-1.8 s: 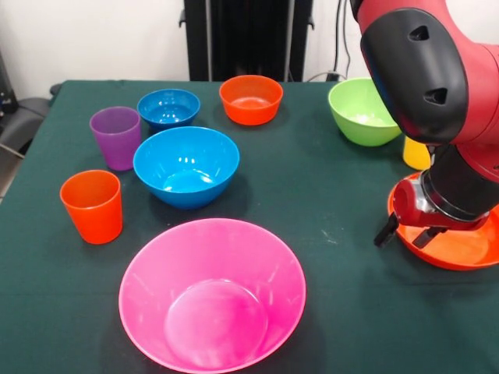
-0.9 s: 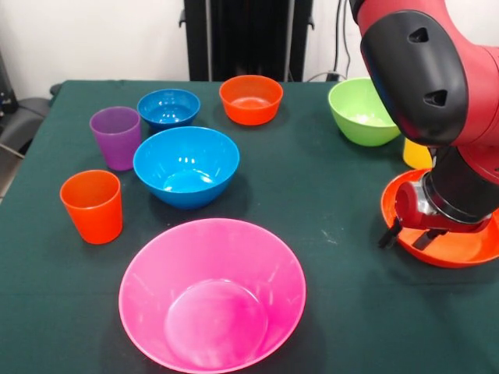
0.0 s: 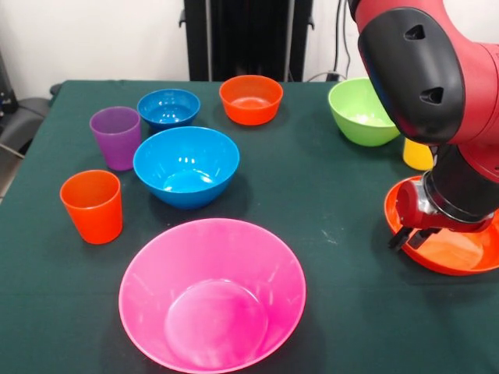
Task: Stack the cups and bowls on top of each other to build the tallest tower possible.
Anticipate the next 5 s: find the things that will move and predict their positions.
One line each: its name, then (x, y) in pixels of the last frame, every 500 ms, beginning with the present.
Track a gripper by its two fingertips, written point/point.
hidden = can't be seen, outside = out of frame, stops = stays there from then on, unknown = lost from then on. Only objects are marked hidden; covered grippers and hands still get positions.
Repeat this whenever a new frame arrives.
large orange bowl: (448, 225) (448, 225) (455, 230) (466, 245) (464, 268) (454, 270) (448, 270) (447, 270) (450, 267) (455, 262) (458, 247)
gripper: (407, 251)/(403, 251) (407, 251)/(403, 251) (411, 250)/(407, 250) (422, 246)/(421, 246) (427, 241)/(427, 241) (411, 238)/(411, 238) (404, 237)/(404, 237) (404, 237)/(404, 237) (406, 235)/(406, 235) (411, 231)/(411, 231) (415, 216)/(415, 216)

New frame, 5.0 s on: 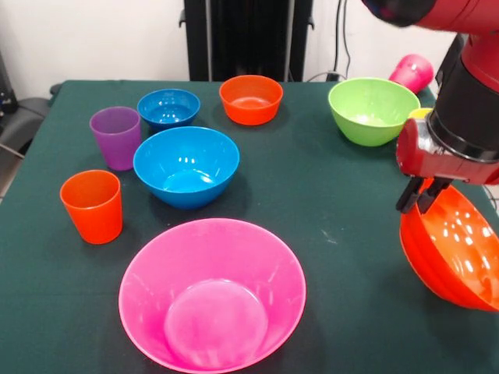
large orange bowl: (458, 247) (451, 229) (441, 228) (437, 227) (425, 228) (408, 229) (403, 224) (409, 221) (405, 221) (379, 224) (366, 227)
gripper: (415, 215)/(415, 215) (405, 194)/(405, 194) (391, 191)/(391, 191) (390, 191)/(390, 191) (377, 192)/(377, 192) (355, 193)/(355, 193) (349, 187)/(349, 187) (355, 175)/(355, 175) (350, 176)/(350, 176) (317, 177)/(317, 177) (302, 178)/(302, 178)

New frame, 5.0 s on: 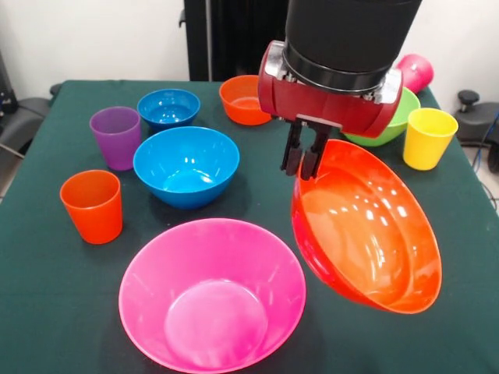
large orange bowl: (366, 227) (370, 228) (369, 224) (354, 226) (331, 226) (325, 225) (333, 226) (353, 226) (364, 227) (369, 227) (352, 226)
gripper: (302, 178)/(302, 178) (304, 178)/(304, 178) (303, 176)/(303, 176) (287, 176)/(287, 176) (264, 174)/(264, 174) (258, 173)/(258, 173) (261, 175)/(261, 175) (284, 176)/(284, 176) (292, 177)/(292, 177) (296, 177)/(296, 177) (282, 177)/(282, 177)

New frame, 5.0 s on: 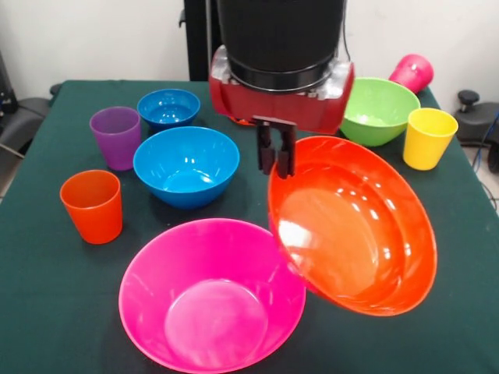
large orange bowl: (352, 226) (313, 228) (299, 230) (304, 232) (303, 233) (312, 234) (320, 236) (315, 238) (320, 239) (323, 240) (315, 243)
gripper: (282, 177)/(282, 177) (244, 177)/(244, 177) (228, 178)/(228, 178) (238, 181)/(238, 181) (232, 183)/(232, 183) (239, 184)/(239, 184) (248, 187)/(248, 187) (240, 188)/(240, 188) (242, 189)/(242, 189) (248, 191)/(248, 191) (239, 193)/(239, 193)

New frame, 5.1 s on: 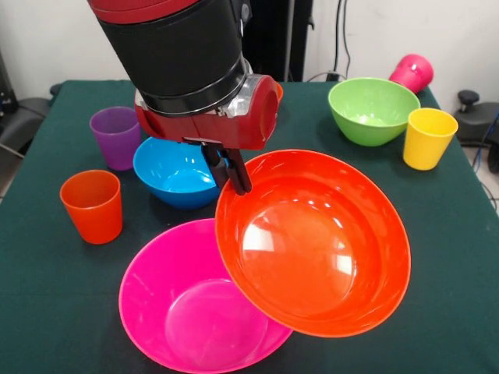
large orange bowl: (313, 243) (312, 244) (301, 243) (293, 241) (299, 242) (310, 291) (393, 362) stops
gripper: (237, 193)/(237, 193) (235, 194)/(235, 194) (227, 194)/(227, 194) (222, 194)/(222, 194) (227, 195)/(227, 195) (246, 197)/(227, 195) (259, 199)/(221, 194) (257, 199)/(220, 195) (255, 205)/(218, 200) (256, 221)/(218, 216) (258, 225)/(220, 219)

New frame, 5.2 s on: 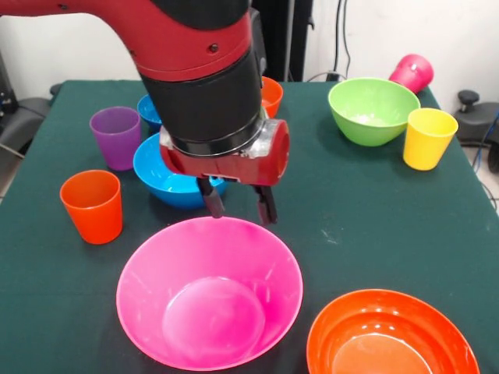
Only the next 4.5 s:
gripper: (263, 226)/(224, 219) (287, 215)/(248, 209) (292, 181)/(249, 174) (261, 182)/(217, 173) (234, 185)/(188, 173) (223, 181)/(176, 168) (222, 192)/(177, 179) (221, 193)/(175, 180) (220, 191)/(173, 181) (221, 185)/(173, 177)

